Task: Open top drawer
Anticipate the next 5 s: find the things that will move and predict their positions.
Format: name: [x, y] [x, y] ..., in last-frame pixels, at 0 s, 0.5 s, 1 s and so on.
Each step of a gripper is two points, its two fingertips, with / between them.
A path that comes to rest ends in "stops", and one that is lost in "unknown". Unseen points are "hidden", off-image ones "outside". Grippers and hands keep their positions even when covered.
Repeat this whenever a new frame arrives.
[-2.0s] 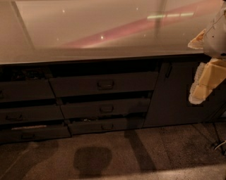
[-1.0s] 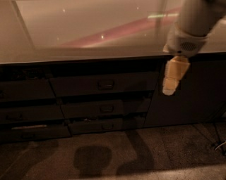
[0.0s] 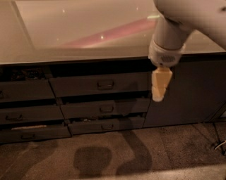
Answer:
robot gripper: [149, 57]/[157, 100] [149, 62]/[163, 110] [149, 62]/[163, 110] [149, 61]/[163, 109] [151, 60]/[165, 108] [151, 60]/[164, 105] [151, 60]/[162, 97] [151, 59]/[160, 92] [149, 59]/[158, 93] [146, 61]/[156, 94] [143, 62]/[154, 95]

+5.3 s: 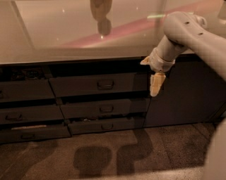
robot gripper: [141, 63]/[153, 95] [140, 62]/[153, 95] [139, 62]/[153, 94] [138, 63]/[153, 95] [137, 65]/[153, 97] [136, 65]/[153, 96] [136, 64]/[153, 95] [138, 66]/[154, 94] [139, 70]/[154, 95] [138, 70]/[154, 96] [136, 71]/[153, 98]

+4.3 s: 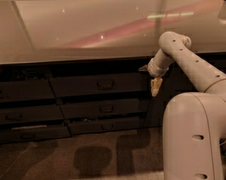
robot gripper: [139, 70]/[154, 95] [136, 71]/[153, 97] [136, 71]/[153, 99] [136, 72]/[153, 100] [136, 72]/[151, 97] [136, 72]/[146, 92] [136, 72]/[144, 89] [136, 72]/[143, 87] [136, 72]/[143, 87] [138, 73]/[145, 86] [141, 74]/[147, 85]

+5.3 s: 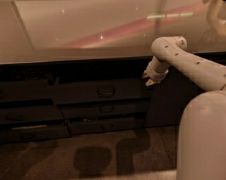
dark grey drawer: [105, 88] [105, 88] [105, 88] [105, 89] [105, 90] [105, 91] [105, 91] [105, 91] stops
green chip bag: hidden [95, 67] [95, 67] [95, 68] [95, 69] [95, 69] [95, 70] [96, 70] stops
robot gripper: [143, 77]/[146, 85] [143, 78]/[146, 86] [143, 79]/[147, 86] [144, 80]/[147, 87] [144, 81]/[147, 89] [144, 83]/[148, 90] [144, 84]/[148, 91] [145, 85]/[149, 92] [145, 85]/[149, 92] [147, 87]/[150, 93] [148, 88]/[151, 93]

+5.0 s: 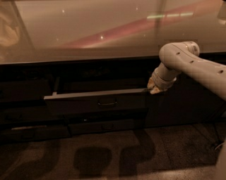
green chip bag: [95, 72] [95, 73] [95, 74] [95, 74] [95, 75] [95, 75] stops
robot gripper: [148, 88]/[151, 93] [148, 88]/[151, 93] [148, 90]/[151, 95] [149, 91]/[151, 96] [149, 92]/[152, 97] [148, 92]/[152, 98] [149, 94]/[152, 99] [149, 94]/[152, 99] [151, 93]/[153, 96] [152, 86]/[154, 89] [150, 84]/[152, 86]

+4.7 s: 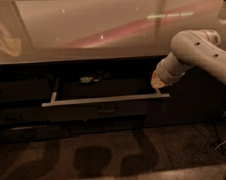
dark grey drawer: [106, 97] [106, 97] [106, 97] [106, 97] [106, 97] [106, 97] [106, 97] [106, 97] [106, 101] [107, 106] [107, 108]
green chip bag: [95, 77] [95, 77] [95, 77] [95, 77] [95, 77] [95, 77] [95, 77] [95, 77] [95, 80] [95, 83] [94, 85]
robot gripper: [152, 84]/[154, 87] [149, 84]/[151, 86] [149, 85]/[151, 87] [151, 87]/[153, 89] [152, 88]/[154, 90] [146, 89]/[147, 91] [140, 90]/[141, 92] [137, 91]/[139, 94] [139, 94]/[141, 96] stops

